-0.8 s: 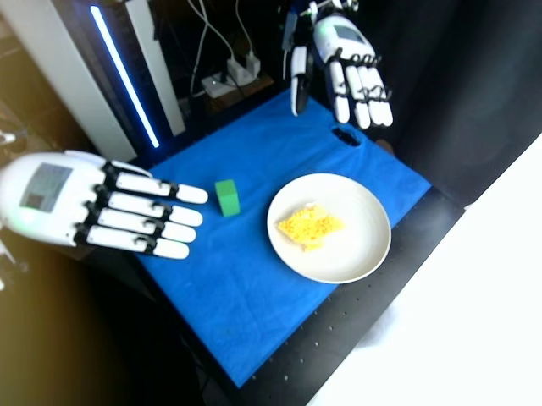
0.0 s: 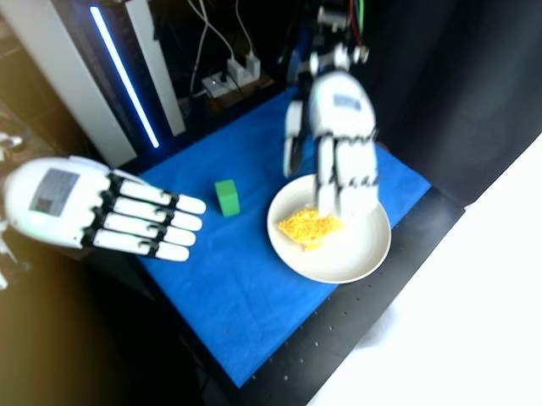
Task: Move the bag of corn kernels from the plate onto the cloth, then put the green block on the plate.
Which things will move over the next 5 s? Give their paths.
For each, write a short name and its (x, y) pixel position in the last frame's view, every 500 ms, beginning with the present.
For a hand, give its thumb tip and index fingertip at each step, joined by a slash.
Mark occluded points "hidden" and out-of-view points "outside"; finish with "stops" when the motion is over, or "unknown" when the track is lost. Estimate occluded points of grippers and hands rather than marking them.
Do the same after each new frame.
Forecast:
bag of yellow corn kernels: (310, 226) (308, 214) (307, 201) (306, 148) (279, 122) (283, 135) (285, 139) stops
white round plate: (329, 228) (323, 219) (318, 211) stops
green block: (227, 197) (227, 197) (227, 197) (227, 197) (227, 197) (227, 197) hidden hidden hidden hidden (313, 199)
left robot hand: (150, 186)/(204, 207) (152, 186)/(205, 207) (154, 186)/(207, 207) (153, 189)/(206, 210) (151, 190)/(206, 210) (160, 186)/(216, 200) (177, 184)/(223, 192) (195, 184)/(228, 184) (223, 177)/(247, 171) (283, 155)/(311, 147) (311, 184)/(335, 172)
right robot hand: (289, 174)/(326, 215) (297, 181)/(328, 215) (306, 188)/(329, 216) (307, 131)/(334, 153) (280, 105)/(299, 130) (261, 93)/(313, 121) (274, 88)/(338, 108) (295, 84)/(360, 93) (311, 81)/(378, 81) (311, 83)/(374, 85) (313, 89)/(373, 91)

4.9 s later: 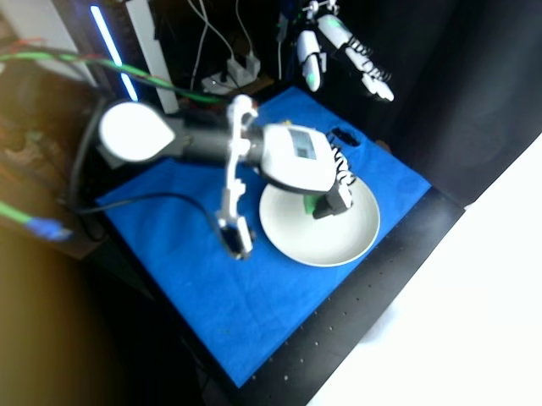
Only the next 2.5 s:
green block: (314, 198) (310, 204) (307, 209) stops
left robot hand: (311, 188)/(334, 176) (310, 169)/(338, 158) (295, 140)/(330, 129) (218, 97)/(264, 86) (124, 141)/(170, 143) (51, 112)/(76, 72)
right robot hand: (313, 89)/(373, 91) (313, 90)/(373, 91) (315, 89)/(375, 88) (321, 77)/(389, 68) (329, 53)/(402, 32) (336, 19)/(406, 0)

